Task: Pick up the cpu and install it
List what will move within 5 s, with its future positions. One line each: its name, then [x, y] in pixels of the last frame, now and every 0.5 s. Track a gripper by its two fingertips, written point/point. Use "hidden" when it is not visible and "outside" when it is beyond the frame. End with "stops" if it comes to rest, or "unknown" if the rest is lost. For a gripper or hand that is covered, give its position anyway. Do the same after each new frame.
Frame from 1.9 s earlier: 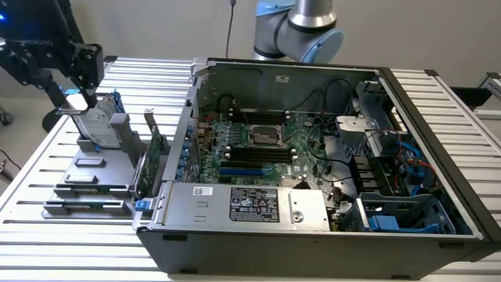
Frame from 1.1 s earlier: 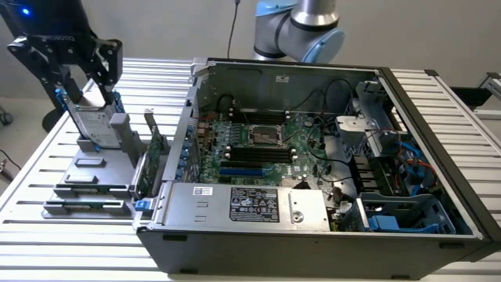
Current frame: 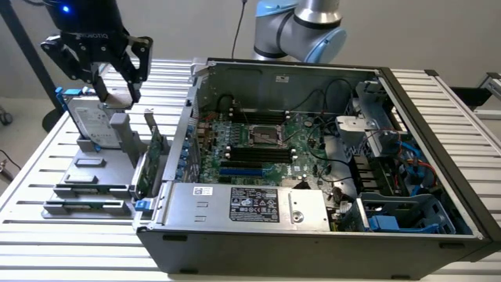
square silver CPU chip: [119, 99] [131, 99] [144, 98] [156, 97] [170, 97] [185, 97] [199, 97] [213, 97] [227, 97] [238, 96] [244, 96]
gripper: [136, 100]/[108, 99] [149, 99]/[121, 99] [161, 98]/[133, 98] [173, 98]/[145, 97] [186, 97]/[158, 97] [200, 97]/[173, 97] [214, 98]/[186, 98] [228, 99]/[201, 99] [241, 98]/[215, 98] [252, 97]/[227, 97] [260, 95]/[235, 95]

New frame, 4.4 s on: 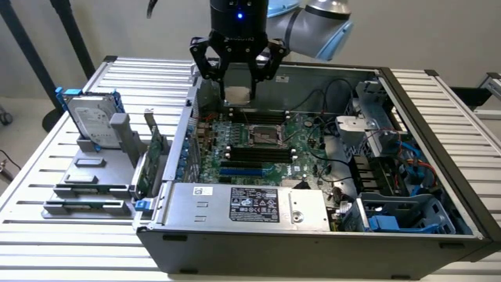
square silver CPU chip: [237, 96] [242, 96] [248, 96] [253, 95] [258, 95] [262, 97] [264, 99] [267, 102] [268, 103] stops
gripper: [250, 97]/[225, 97] [259, 95]/[234, 95] [263, 94]/[239, 94] [266, 94]/[243, 94] [269, 96]/[247, 96] [272, 98]/[250, 98] [276, 101]/[253, 101] [278, 103]/[256, 103] stops

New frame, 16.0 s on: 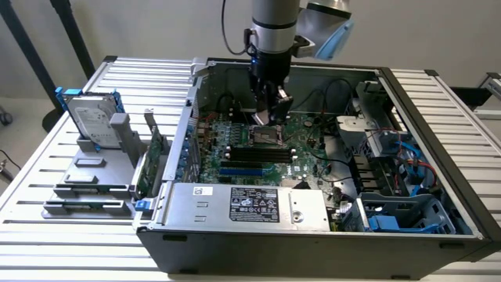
square silver CPU chip: [264, 118] [264, 118] [264, 119] [264, 120] [264, 122] [265, 124] [265, 126] [265, 128] stops
gripper: [271, 124]/[262, 113] [270, 126]/[262, 114] [269, 127]/[263, 115] [268, 129]/[264, 116] [267, 130]/[264, 117] [267, 132]/[265, 119] [267, 134]/[266, 121] [267, 136]/[266, 123] stops

